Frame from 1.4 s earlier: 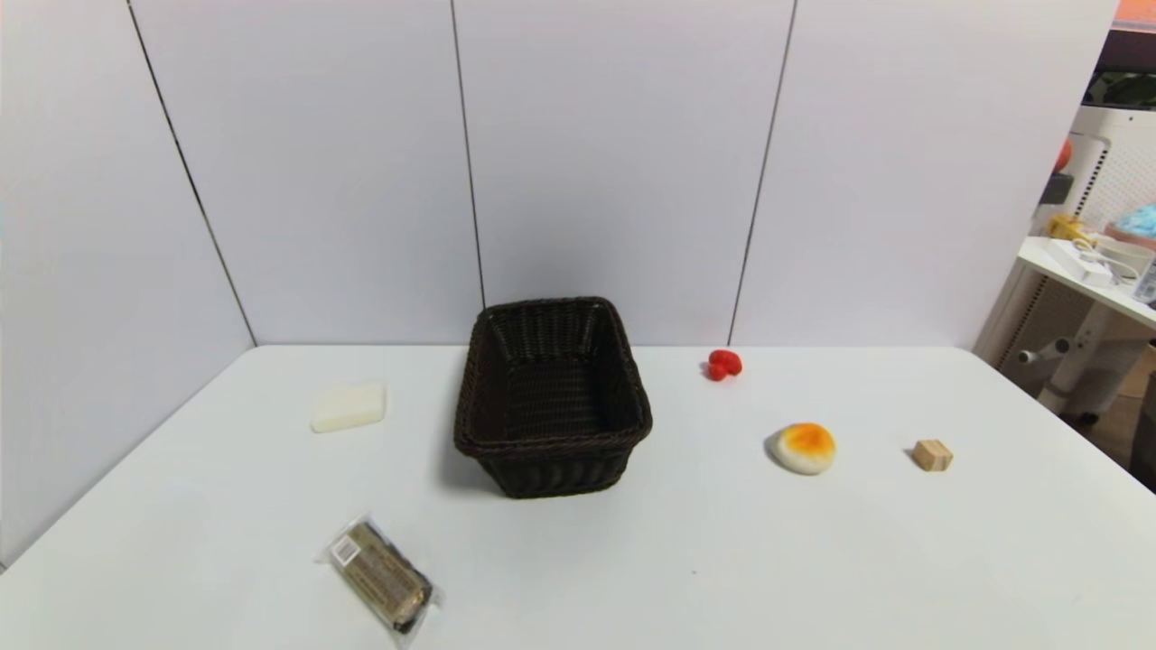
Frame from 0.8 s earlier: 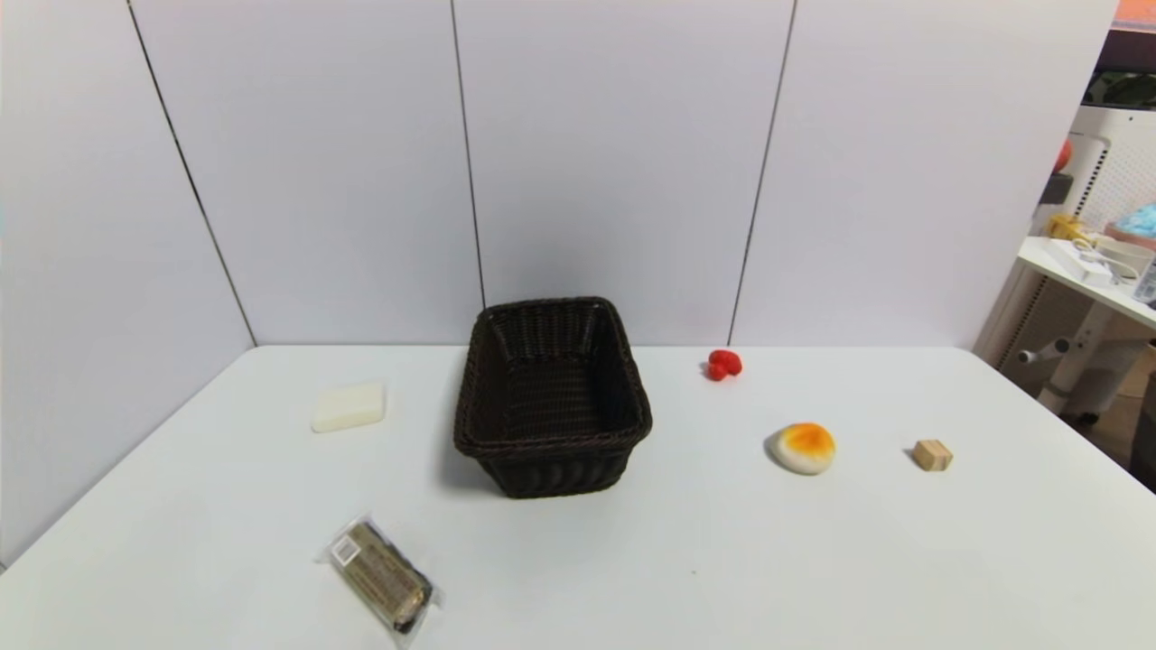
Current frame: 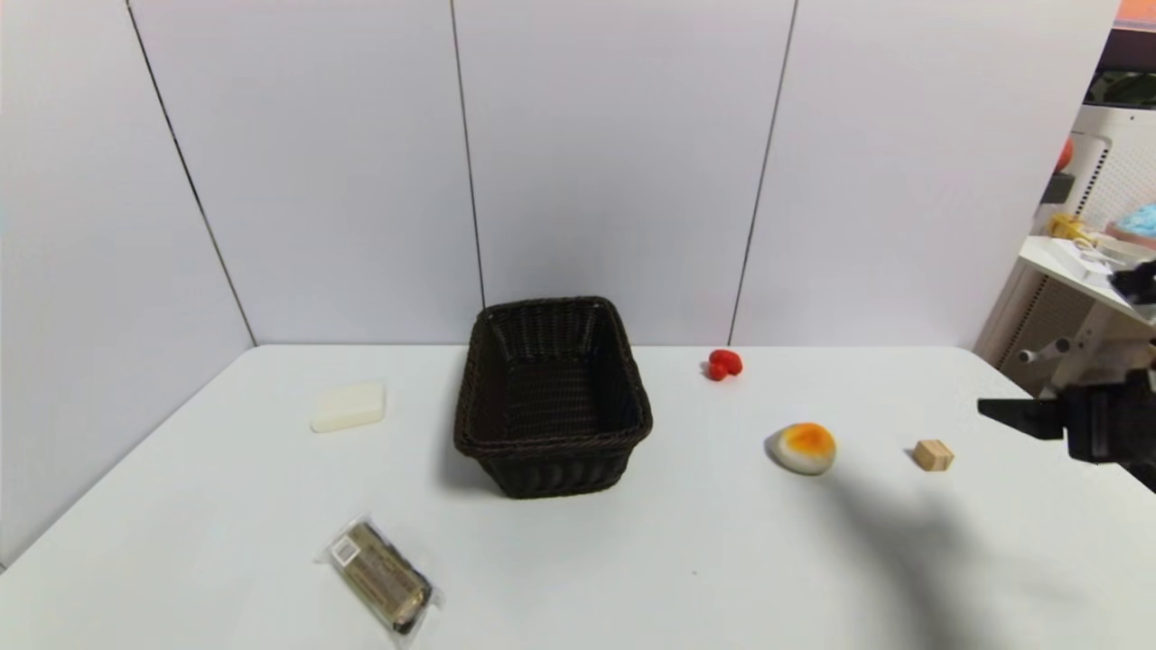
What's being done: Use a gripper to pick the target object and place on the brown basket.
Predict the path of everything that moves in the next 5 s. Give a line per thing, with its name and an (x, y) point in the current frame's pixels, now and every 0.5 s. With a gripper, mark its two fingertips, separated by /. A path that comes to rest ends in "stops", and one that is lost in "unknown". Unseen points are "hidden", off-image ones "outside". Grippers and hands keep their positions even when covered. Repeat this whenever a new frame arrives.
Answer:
small wooden cube: (932, 455) (932, 455) (932, 455) (932, 455) (932, 455) (922, 426) (911, 398) (806, 320) (637, 306) (539, 402) (520, 419)
black robot gripper: (979, 410)/(977, 401) (960, 416)/(956, 408) (948, 441)/(943, 432) (911, 445)/(935, 430) (899, 451)/(946, 439) (902, 427)/(927, 413) (904, 403)/(907, 388) (803, 329)/(806, 312) (632, 315)/(639, 297) (571, 353)/(597, 333) (641, 356)/(659, 343)

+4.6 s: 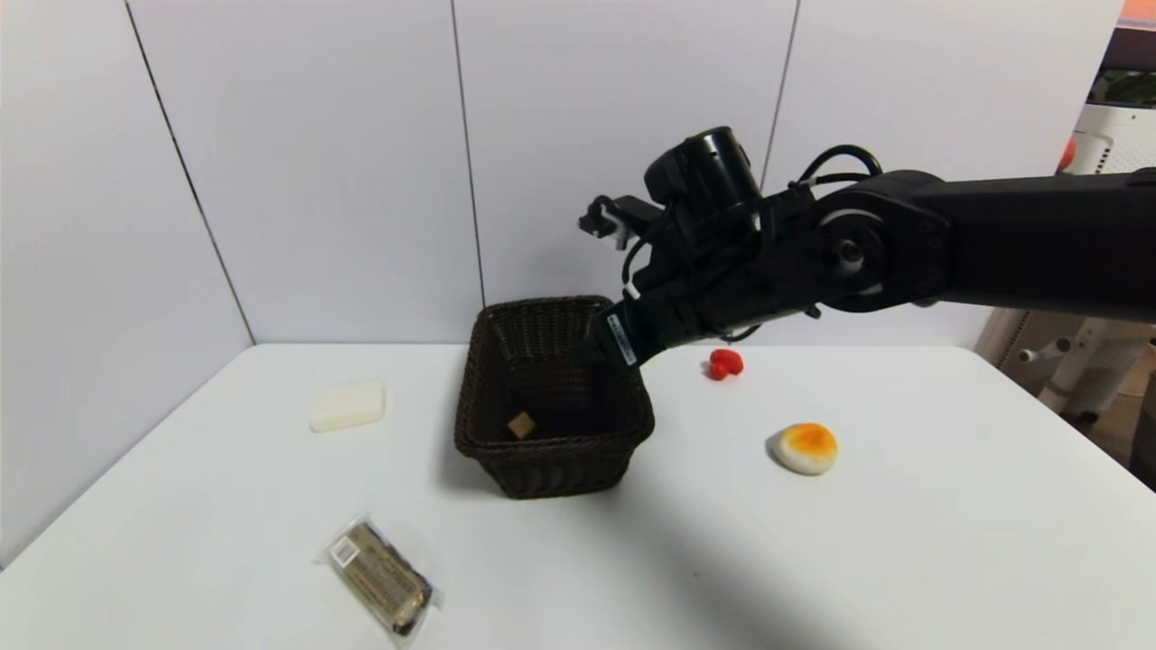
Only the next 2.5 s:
black robot gripper: (562, 361)/(592, 341) (709, 391)/(723, 379) (999, 552)/(996, 544) (1118, 645)/(1116, 639) outside outside

